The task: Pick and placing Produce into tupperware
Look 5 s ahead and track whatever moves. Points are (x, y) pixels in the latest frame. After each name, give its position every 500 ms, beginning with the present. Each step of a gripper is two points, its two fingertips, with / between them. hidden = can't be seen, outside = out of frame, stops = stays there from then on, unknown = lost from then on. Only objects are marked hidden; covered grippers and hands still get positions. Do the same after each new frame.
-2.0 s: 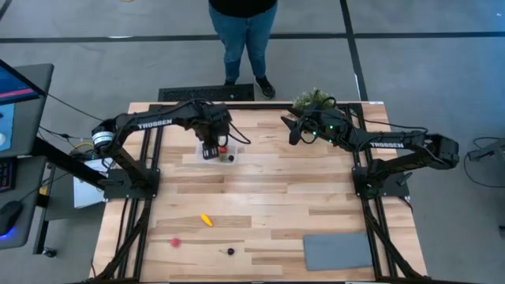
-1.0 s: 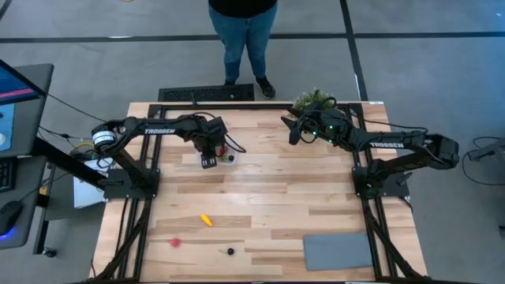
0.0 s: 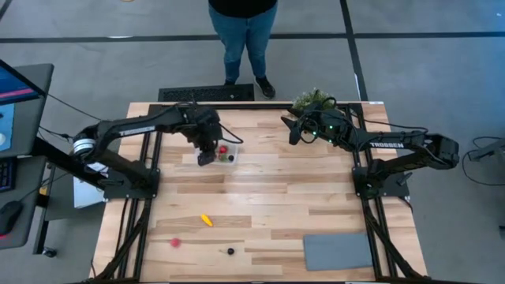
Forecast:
robot's left gripper: (215, 147)/(216, 156) (215, 165)/(214, 174) (213, 178)/(209, 188) (212, 198)/(207, 208) (212, 212)/(207, 221) (209, 215)/(204, 224) (209, 215)/(204, 224) (208, 218)/(206, 223) (207, 219)/(206, 221) (207, 197)/(207, 199) (216, 159)/(216, 161)
robot's right gripper: (281, 117)/(288, 109) (281, 117)/(288, 109) (281, 117)/(288, 109) (280, 119)/(287, 112) (277, 127)/(284, 120) stops

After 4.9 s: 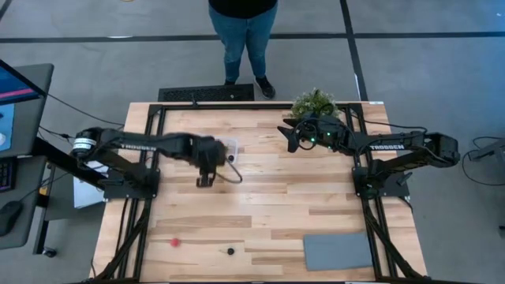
robot's left gripper: (215, 165)/(215, 167) (218, 149)/(218, 151) (222, 149)/(223, 152) (222, 148)/(223, 155) (219, 154)/(221, 162) (223, 186)/(219, 196) (227, 214)/(222, 225) (241, 228)/(236, 239) (238, 238)/(232, 249) (237, 243)/(232, 253) (238, 246)/(233, 257)
robot's right gripper: (277, 127)/(283, 120) (280, 121)/(286, 115) (280, 121)/(287, 114) (280, 121)/(287, 114) (280, 121)/(287, 114) (280, 121)/(287, 114) (280, 121)/(286, 115) (277, 133)/(283, 126) (276, 138)/(281, 131) stops

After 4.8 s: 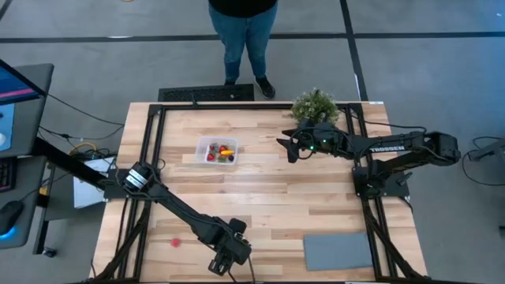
robot's left gripper: (238, 247)/(233, 257) (237, 246)/(232, 256) (236, 245)/(232, 255) (235, 247)/(232, 256) (232, 248)/(230, 255) (231, 248)/(229, 255) (231, 248)/(230, 253) (231, 247)/(230, 252) (222, 229)/(221, 234) (220, 194)/(218, 199) (217, 148)/(217, 153)

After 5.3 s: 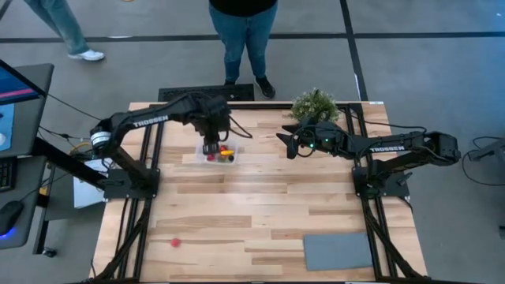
robot's left gripper: (217, 136)/(217, 140) (213, 147)/(213, 151) (213, 148)/(214, 153) (213, 147)/(214, 154) (199, 144)/(200, 152) (176, 176)/(175, 184) (178, 201)/(176, 211) (176, 223)/(175, 234) (179, 236)/(175, 249) stops

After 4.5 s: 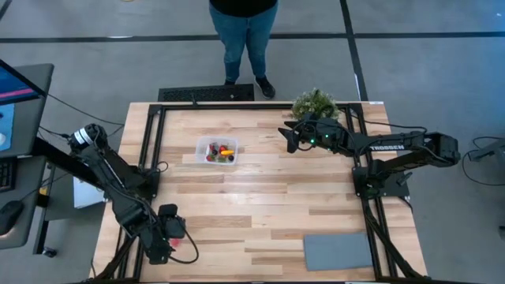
pink round fruit: (175, 242) hidden hidden hidden hidden hidden hidden hidden hidden (197, 194) (208, 156)
robot's left gripper: (179, 232)/(176, 250) (179, 233)/(175, 250) (177, 233)/(175, 250) (178, 236)/(177, 252) (178, 237)/(177, 250) (178, 235)/(177, 248) (178, 235)/(178, 247) (178, 238)/(178, 244) (177, 232)/(177, 238) (194, 201)/(195, 206) (211, 151)/(212, 156)

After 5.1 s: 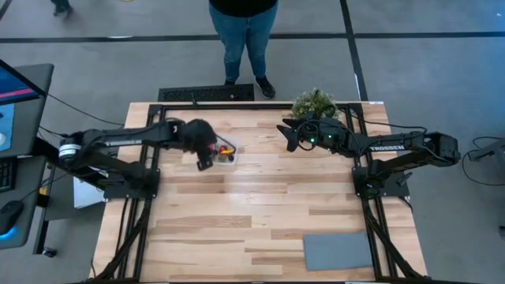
robot's left gripper: (212, 145)/(213, 150) (215, 145)/(216, 149) (218, 146)/(219, 151) (218, 147)/(220, 153) (220, 136)/(222, 144) (194, 97)/(200, 106) (166, 111)/(172, 118) (172, 122)/(178, 129) (180, 127)/(186, 133) stops
robot's right gripper: (277, 126)/(283, 120) (277, 123)/(284, 117) (277, 124)/(284, 117) (277, 124)/(284, 118) (279, 121)/(286, 115) (306, 111)/(313, 103) (320, 120)/(327, 113) (324, 128)/(330, 121) (324, 132)/(329, 125) stops

